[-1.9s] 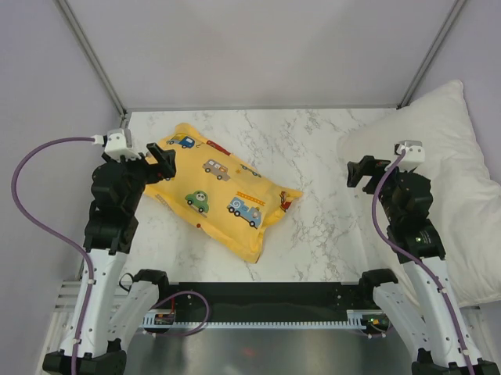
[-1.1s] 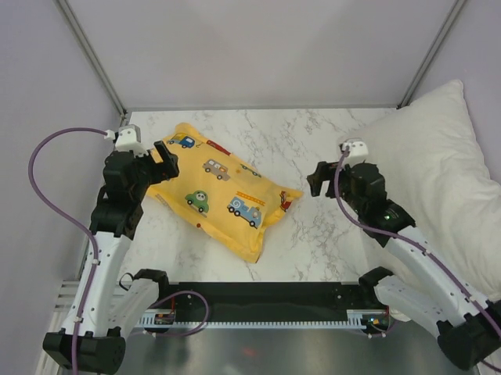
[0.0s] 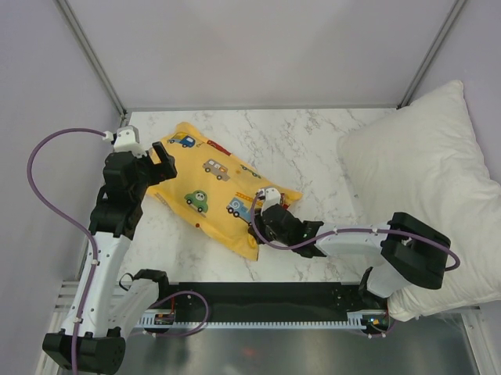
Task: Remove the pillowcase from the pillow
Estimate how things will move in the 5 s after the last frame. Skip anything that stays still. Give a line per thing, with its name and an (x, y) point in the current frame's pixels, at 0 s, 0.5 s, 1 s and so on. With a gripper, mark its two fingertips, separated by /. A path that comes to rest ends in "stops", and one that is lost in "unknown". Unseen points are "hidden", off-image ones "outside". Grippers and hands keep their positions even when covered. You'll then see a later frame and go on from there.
pillow in yellow car-print pillowcase: (219, 189) (233, 177) (252, 177) (256, 177) (254, 177) (254, 176) (255, 175) (255, 180) (253, 190) (252, 201) (244, 205)
robot's left gripper: (144, 164)/(172, 157) (142, 168)/(170, 161) (156, 187)/(181, 177) (164, 206)/(188, 195) (177, 200)/(184, 196) (185, 195)/(185, 195) (187, 191)/(187, 191) (184, 172)/(184, 172) (181, 158)/(181, 158) (192, 162)/(192, 162) (180, 155)/(204, 149)
robot's right gripper: (250, 230)/(250, 230) (289, 194)/(289, 194) (313, 187)/(314, 187) (300, 185)/(324, 186) (298, 212)/(321, 212) (300, 216)/(317, 216) (314, 203)/(314, 203) (324, 187)/(324, 187) (334, 166)/(334, 166) (314, 167)/(314, 167) (299, 161)/(325, 159)

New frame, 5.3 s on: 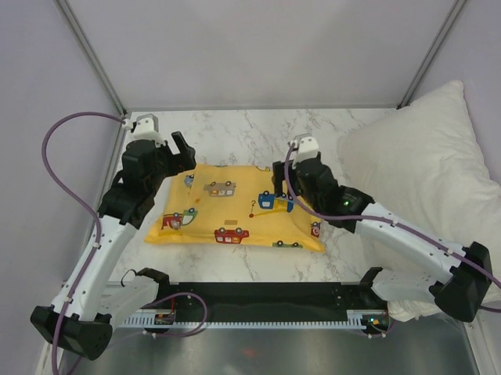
pillow in yellow car-print pillowcase: (237, 205) (236, 204) (254, 190) (266, 181) (266, 180) (269, 182) (278, 188) (283, 194) stops
robot's left gripper: (166, 155)/(193, 149) (164, 167)/(191, 161) (165, 170)/(192, 163) (173, 179)/(199, 173) (172, 180)/(198, 174) (173, 181)/(198, 175) (187, 189)/(212, 185) (210, 196)/(234, 195) (230, 198)/(231, 198) (233, 198)/(233, 198) (232, 201)/(232, 201)
robot's right gripper: (274, 177)/(299, 171) (256, 218)/(278, 212) (281, 187)/(303, 187) (292, 184)/(316, 183) (229, 186)/(252, 178) (232, 193)/(234, 192) (254, 206)/(254, 206) (259, 212)/(259, 212) (259, 212)/(259, 212) (246, 212)/(258, 208) (236, 210)/(256, 202)

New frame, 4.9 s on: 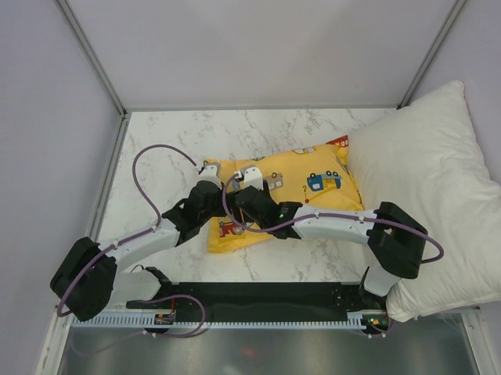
robot's left gripper: (233, 201)/(233, 201) (231, 202)/(231, 202) (231, 203)/(231, 203) (232, 203)/(232, 203) (221, 197)/(239, 198) (232, 190)/(249, 192) (235, 199)/(252, 202) (244, 206)/(244, 206) (236, 210)/(236, 210) (238, 210)/(239, 210) (240, 208)/(258, 210)
robot's right gripper: (236, 209)/(255, 201) (251, 203)/(255, 202) (269, 199)/(269, 199) (269, 201)/(269, 201) (263, 206)/(263, 206) (260, 208)/(260, 208) (261, 210)/(261, 210) (267, 210)/(267, 210) (280, 202)/(280, 202) (281, 203)/(281, 203) (266, 215)/(266, 215)

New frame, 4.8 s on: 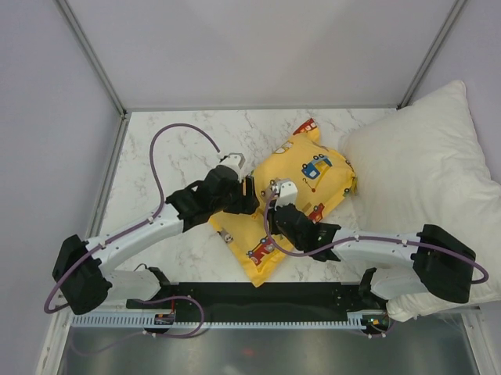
robot's left gripper: (240, 201)/(259, 203) (241, 210)/(255, 212) (249, 212)/(249, 212) (246, 215)/(246, 215) (241, 216)/(241, 216) (239, 206)/(239, 206) (240, 196)/(240, 196) (247, 203)/(247, 203) (247, 200)/(247, 200) (244, 202)/(244, 202) (242, 203)/(242, 203)
robot's right gripper: (267, 213)/(267, 213) (267, 214)/(267, 214) (267, 214)/(281, 209) (253, 214)/(271, 203) (251, 211)/(261, 204) (277, 191)/(277, 191) (284, 187)/(284, 187) (282, 196)/(282, 196) (262, 194)/(278, 184) (241, 210)/(251, 200) (245, 203)/(258, 194)

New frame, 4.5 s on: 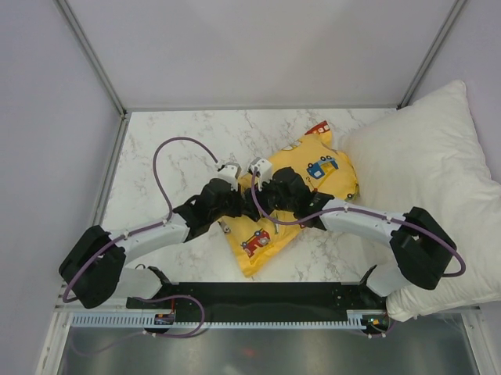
pillow in yellow car-print pillowcase: (287, 197) (286, 196) (285, 195) (282, 192) (286, 184) (290, 181) (289, 184) (288, 186) (287, 172) (274, 162) (269, 161)
robot's left gripper: (244, 202)/(244, 202) (242, 203)/(242, 203) (242, 202)/(242, 202) (237, 202)/(237, 202) (233, 204)/(233, 204) (233, 211)/(233, 211) (239, 212)/(255, 214) (250, 213)/(250, 213) (236, 194)/(236, 194) (209, 165)/(209, 165) (210, 166)/(210, 166)
robot's right gripper: (241, 210)/(251, 200) (245, 203)/(258, 194) (244, 200)/(259, 190) (245, 195)/(245, 195) (253, 189)/(253, 189) (265, 176)/(265, 176) (257, 185)/(257, 185) (263, 188)/(263, 188) (259, 188)/(259, 188) (255, 204)/(255, 204) (249, 164)/(262, 162)

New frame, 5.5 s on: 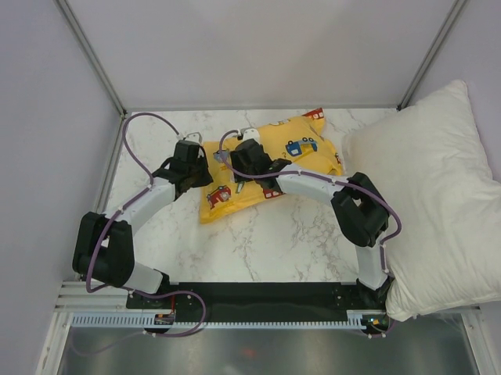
pillow in yellow car-print pillowcase: (269, 163) (273, 168) (277, 186) (276, 186) (273, 189) (272, 187) (272, 186) (275, 187) (275, 188) (274, 189) (275, 192)
robot's left gripper: (210, 177)/(210, 177) (212, 178)/(212, 178) (208, 173)/(222, 172) (218, 178)/(238, 179) (225, 192)/(231, 193) (226, 197)/(226, 197) (229, 199)/(229, 199) stops
robot's right gripper: (237, 172)/(253, 168) (254, 178)/(254, 178) (250, 190)/(250, 190) (247, 193)/(247, 193) (247, 197)/(247, 197) (251, 196)/(251, 196) (257, 193)/(257, 193) (250, 192)/(263, 183) (235, 204)/(244, 194) (241, 201)/(253, 191) (236, 213)/(247, 198)

